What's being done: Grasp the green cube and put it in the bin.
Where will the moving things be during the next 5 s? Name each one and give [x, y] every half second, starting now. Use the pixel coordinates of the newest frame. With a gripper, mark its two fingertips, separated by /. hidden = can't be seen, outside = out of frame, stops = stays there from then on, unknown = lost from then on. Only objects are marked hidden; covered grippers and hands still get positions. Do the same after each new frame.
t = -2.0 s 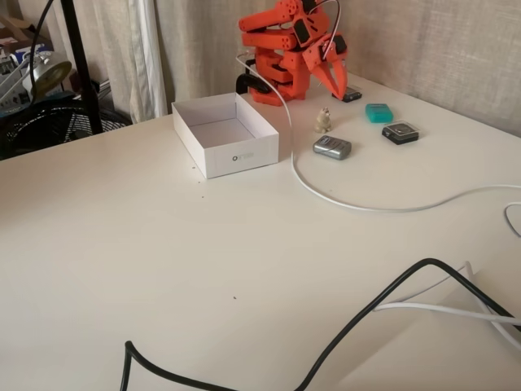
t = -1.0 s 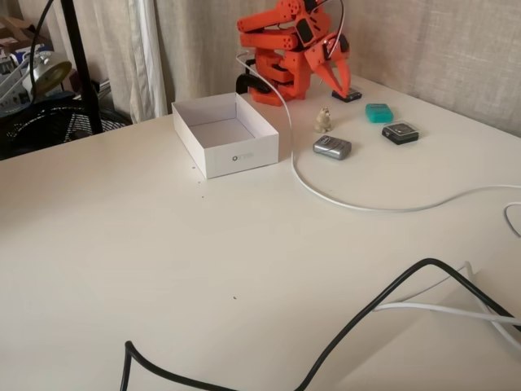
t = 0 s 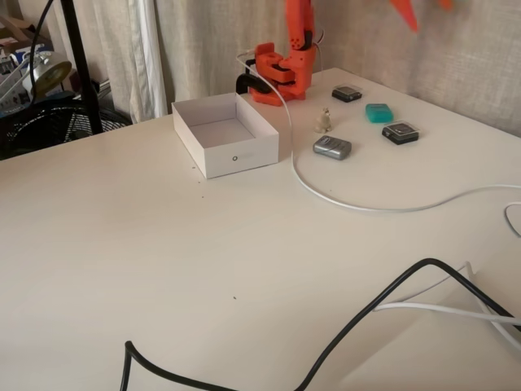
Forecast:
teal dental floss case: [379, 113] [379, 113] [379, 113] [379, 113] [374, 113] [372, 114] [370, 114] [339, 100] [301, 81] [234, 95] [234, 112]
orange robot gripper: [416, 31]/[449, 9] [374, 78]/[408, 72] [361, 101]/[395, 96] [359, 112]/[393, 108] [357, 121]/[389, 115] [359, 120]/[384, 114] [357, 119]/[382, 113] [327, 103]/[350, 100] [289, 83]/[311, 84] [230, 93]/[236, 99] [230, 111]/[235, 118]

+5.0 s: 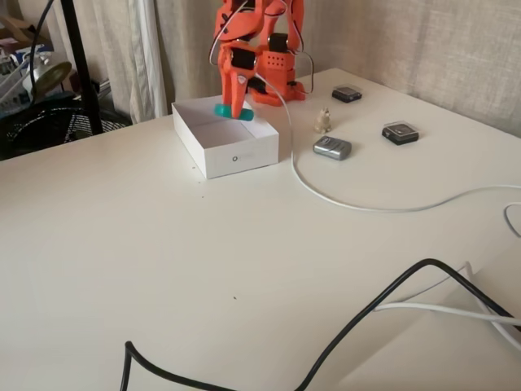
teal dental floss case: [234, 112] [229, 145] stops
orange robot gripper: [230, 111]/[235, 118] [264, 101]/[291, 99] [300, 96]/[328, 83] [337, 91]/[366, 68] [343, 97]/[357, 87] [344, 98]/[346, 95] stops

